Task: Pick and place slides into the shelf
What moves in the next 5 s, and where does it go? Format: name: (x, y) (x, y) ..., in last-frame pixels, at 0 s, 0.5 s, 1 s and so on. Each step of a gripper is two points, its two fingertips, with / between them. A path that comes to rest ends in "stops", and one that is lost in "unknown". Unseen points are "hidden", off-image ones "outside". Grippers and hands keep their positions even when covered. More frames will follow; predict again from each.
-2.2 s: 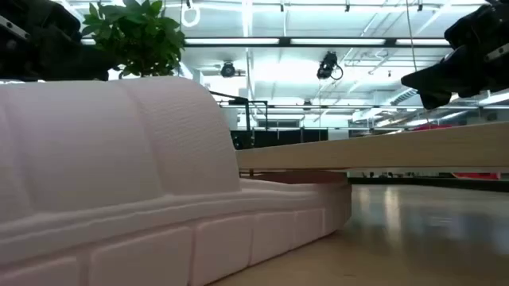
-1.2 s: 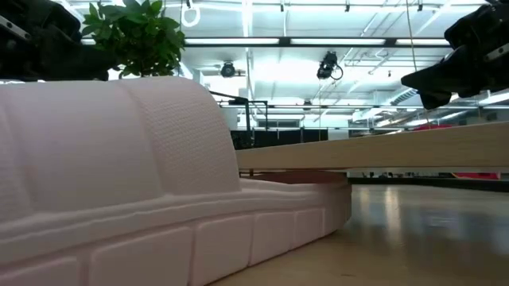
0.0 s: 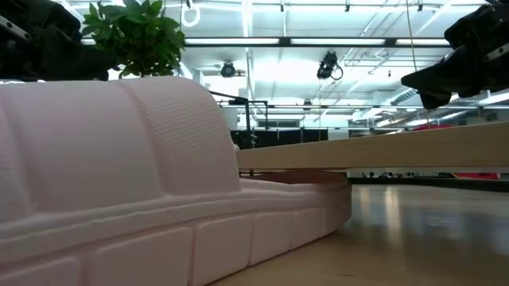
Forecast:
left gripper: (122, 60)/(121, 57) (122, 60)/(121, 58) (123, 54)/(122, 52) (111, 12)/(120, 10) outside outside outside outside outside outside (56, 131)/(91, 127)
right gripper: (401, 79)/(402, 83) (401, 79)/(402, 83) (400, 75)/(400, 78) (400, 33)/(401, 36) outside outside outside (367, 0)/(368, 0) (367, 1)/(367, 3) (365, 4)/(366, 9) (364, 6)/(365, 14)

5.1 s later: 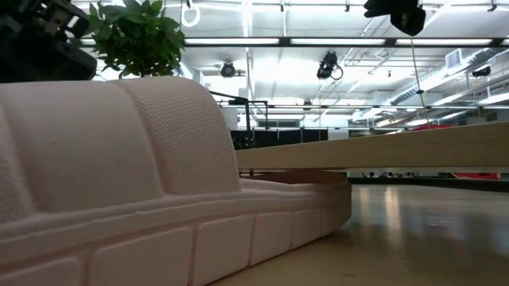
left gripper: (56, 131)/(91, 127) (43, 148)/(82, 144) (37, 154)/(76, 150) (36, 158)/(73, 154) (36, 161)/(70, 157) (37, 163)/(64, 160) (39, 165)/(55, 162) (28, 158)/(40, 155) (5, 130)/(7, 127) (0, 73)/(0, 70) outside

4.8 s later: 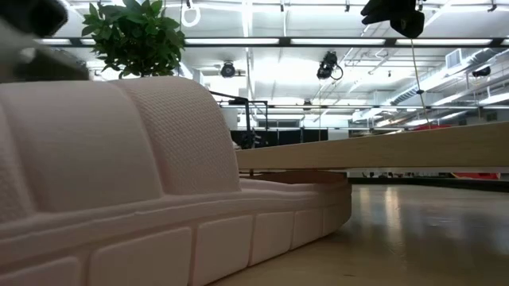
beige slide sandal: (16, 68) (144, 24) (251, 19) (294, 27) (337, 34) (366, 39) (386, 41) (388, 42) (390, 43) (385, 44) (380, 46)

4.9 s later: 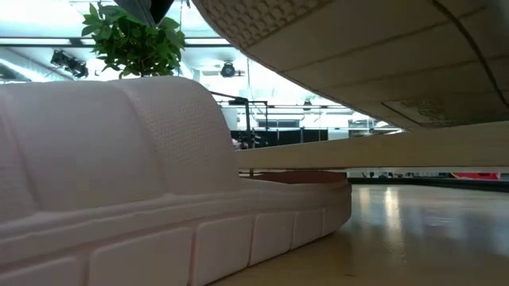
beige slide sandal: (382, 45) (374, 51) (370, 57) (370, 60) (369, 63) stops
left gripper: outside (318, 0)/(318, 0) (322, 12)/(322, 0) (319, 18)/(319, 0) (316, 24)/(316, 0) outside outside outside (163, 14)/(189, 5) (179, 19)/(189, 7) (180, 21)/(189, 7)

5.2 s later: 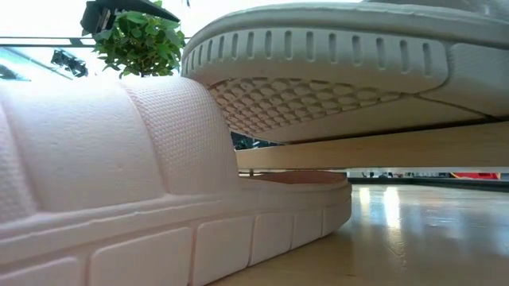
left gripper: (181, 21)/(189, 7) (183, 24)/(190, 8) (185, 25)/(190, 8) (185, 24)/(190, 8) (185, 23)/(190, 7) (185, 22)/(190, 7) (185, 23)/(190, 7) (186, 24)/(193, 5) (188, 26)/(200, 2) stops

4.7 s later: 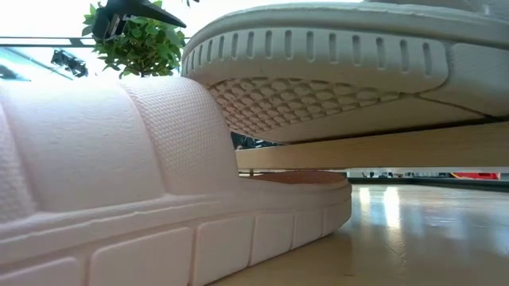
left gripper: (187, 26)/(200, 2) (189, 31)/(202, 7) (189, 31)/(202, 7) (189, 31)/(202, 7) (188, 31)/(201, 7) (188, 33)/(201, 9) stops

